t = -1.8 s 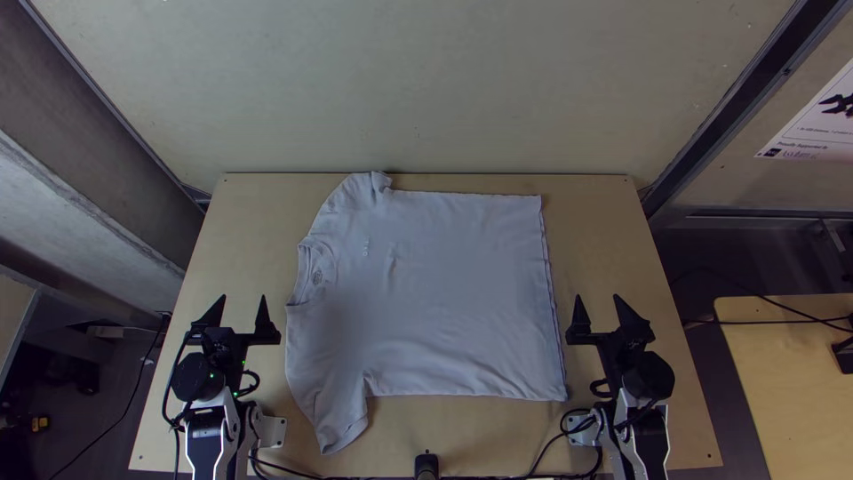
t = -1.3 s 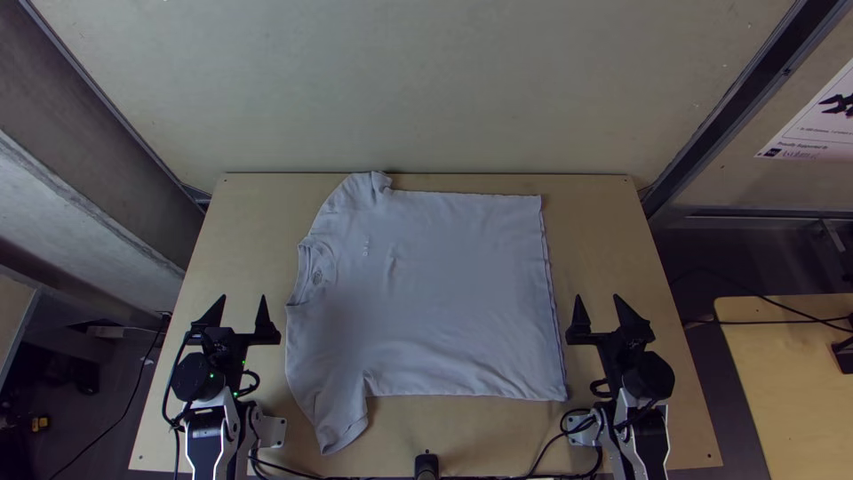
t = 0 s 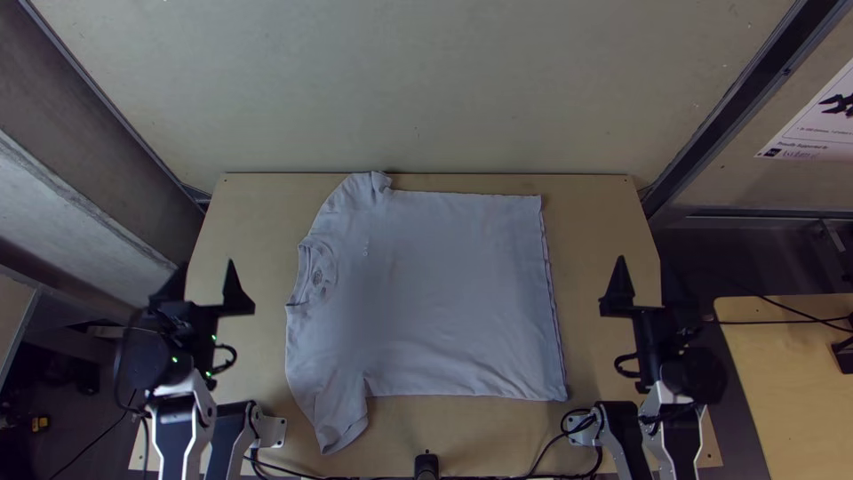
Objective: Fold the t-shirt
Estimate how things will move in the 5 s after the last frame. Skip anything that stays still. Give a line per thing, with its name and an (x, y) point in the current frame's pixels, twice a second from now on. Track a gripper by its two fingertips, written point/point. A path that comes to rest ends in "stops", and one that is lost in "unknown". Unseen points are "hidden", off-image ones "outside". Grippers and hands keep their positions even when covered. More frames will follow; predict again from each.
robot's left gripper: (189, 260)/(240, 259) (175, 170)/(228, 169) (242, 135)/(286, 138) (290, 156)/(325, 158) (308, 175)/(339, 177) (323, 183)/(352, 187) (324, 184)/(353, 187) (319, 189)/(349, 190) (319, 191)/(349, 192) (318, 190)/(348, 191) (317, 166)/(322, 166)
robot's right gripper: (617, 254)/(663, 258) (634, 178)/(682, 186) (598, 135)/(640, 142) (552, 155)/(586, 163) (541, 167)/(573, 177) (530, 179)/(561, 188) (528, 188)/(558, 198) (522, 189)/(551, 199) (518, 190)/(546, 200) (519, 191)/(547, 201) (520, 173)/(549, 183)

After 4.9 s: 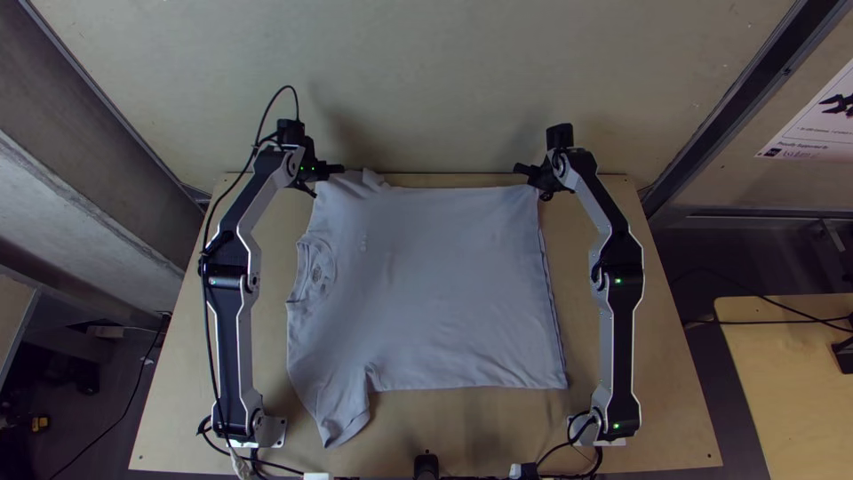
robot's left gripper: (306, 172)/(337, 170) (315, 163)/(315, 163) (307, 170)/(312, 170) (305, 197)/(310, 196) (290, 223)/(318, 222) (303, 241)/(303, 241) (292, 262)/(324, 261) (275, 256)/(309, 257) (273, 293)/(311, 299) (264, 376)/(305, 376) (278, 391)/(318, 393)
robot's right gripper: (520, 177)/(549, 187) (521, 166)/(550, 176) (522, 173)/(552, 182) (526, 194)/(556, 201) (525, 213)/(557, 220) (524, 229)/(556, 235) (527, 244)/(560, 248) (548, 226)/(585, 233) (564, 250)/(604, 257) (567, 270)/(607, 280) (557, 281)/(596, 294)

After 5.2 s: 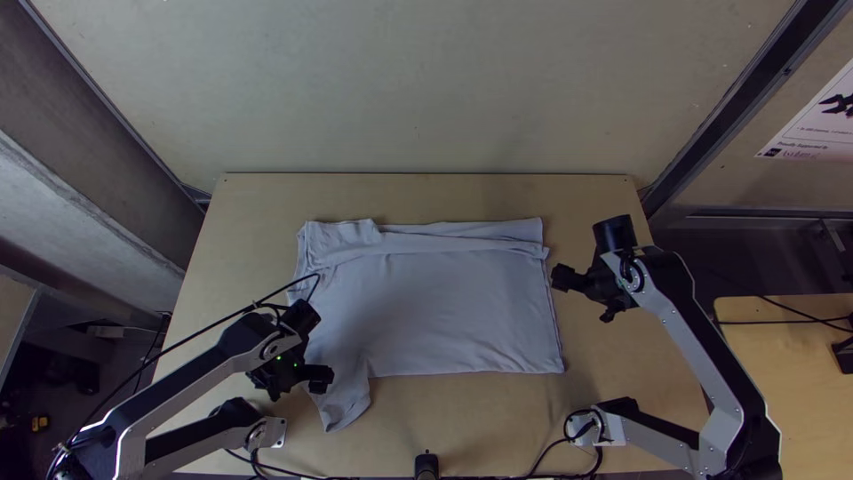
light grey t-shirt: (417, 303) (417, 303) (417, 303) (417, 303) (417, 302) (416, 299) (417, 286) (418, 274) (418, 264) (418, 260) (417, 257)
robot's left gripper: (284, 389)/(323, 392) (291, 383)/(328, 388) (290, 375)/(327, 380) (287, 370)/(324, 374) (287, 370)/(324, 373) (277, 354)/(314, 355) (281, 345)/(281, 345) (283, 307)/(283, 307) (289, 268)/(289, 268) (293, 250)/(293, 250) (287, 239)/(315, 238)
robot's right gripper: (554, 284)/(592, 296) (551, 287)/(589, 298) (544, 323)/(583, 330) (541, 366)/(580, 367) (537, 368)/(574, 367) (540, 358)/(577, 357) (542, 342)/(579, 343) (538, 308)/(576, 309) (535, 273)/(571, 274) (528, 248)/(563, 249) (520, 234)/(553, 236)

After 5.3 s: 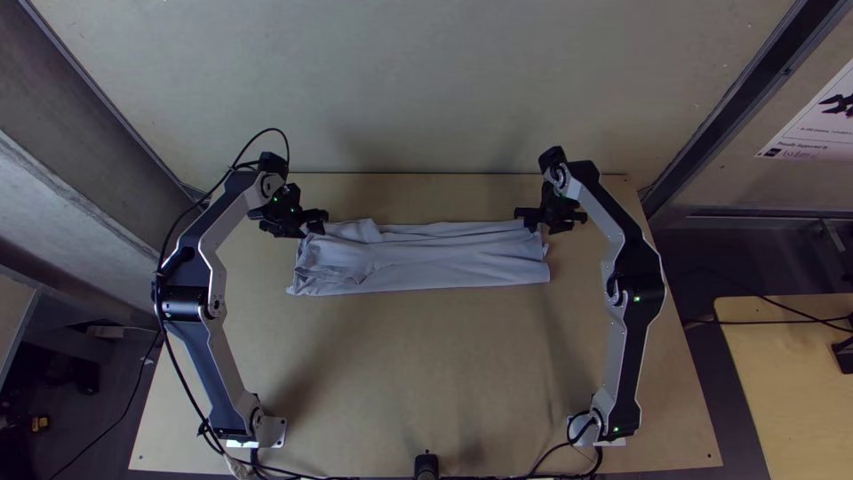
light grey t-shirt: (417, 257) (417, 257) (417, 257) (417, 257) (419, 257) (423, 256) (392, 258) (316, 258) (309, 254) (324, 255) (338, 257)
robot's left gripper: (296, 237)/(326, 233) (281, 240)/(308, 228) (276, 265)/(297, 252) (285, 272)/(302, 259) (311, 268)/(327, 255) (338, 261)/(363, 255) (307, 266)/(336, 260) (205, 251)/(240, 248) (218, 225)/(256, 239) (275, 215)/(311, 234) (331, 233)/(362, 254)
robot's right gripper: (524, 230)/(557, 232) (544, 216)/(580, 216) (564, 185)/(606, 186) (564, 191)/(606, 192) (558, 200)/(599, 200) (554, 207)/(595, 206) (548, 219)/(589, 219) (547, 225)/(587, 226) (549, 229)/(589, 230) (567, 230)/(608, 234) (575, 239)/(616, 245)

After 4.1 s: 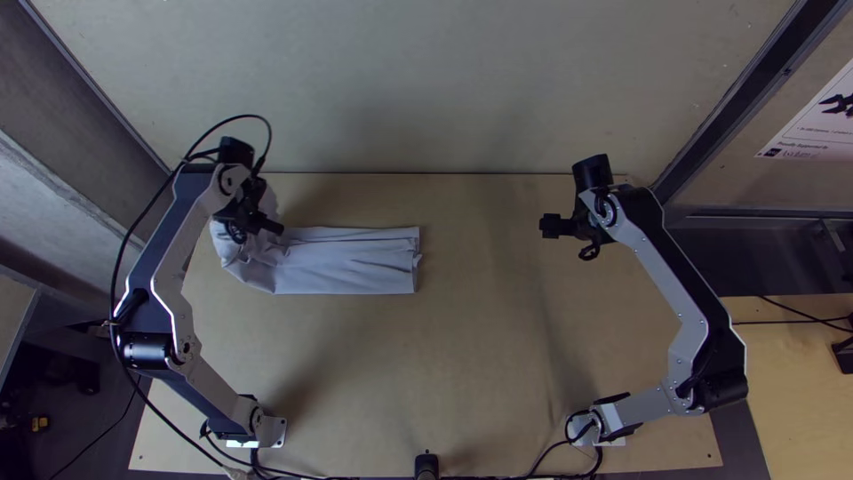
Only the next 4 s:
light grey t-shirt: (312, 253) (327, 255) (341, 257) (353, 259) stops
robot's left gripper: (226, 218)/(265, 234) (289, 220)/(324, 239) (343, 238)/(373, 258) (423, 252)/(455, 261) (390, 225)/(424, 235) (243, 161)/(290, 168) (167, 227)/(226, 236) (203, 301)/(254, 308) (234, 301)/(277, 306)
robot's right gripper: (552, 229)/(592, 231) (568, 233)/(609, 237) (575, 240)/(616, 245) (566, 254)/(606, 258) (584, 213)/(628, 217) (629, 132)/(685, 136) (699, 189)/(769, 196) (642, 292)/(701, 291) (568, 290)/(612, 285)

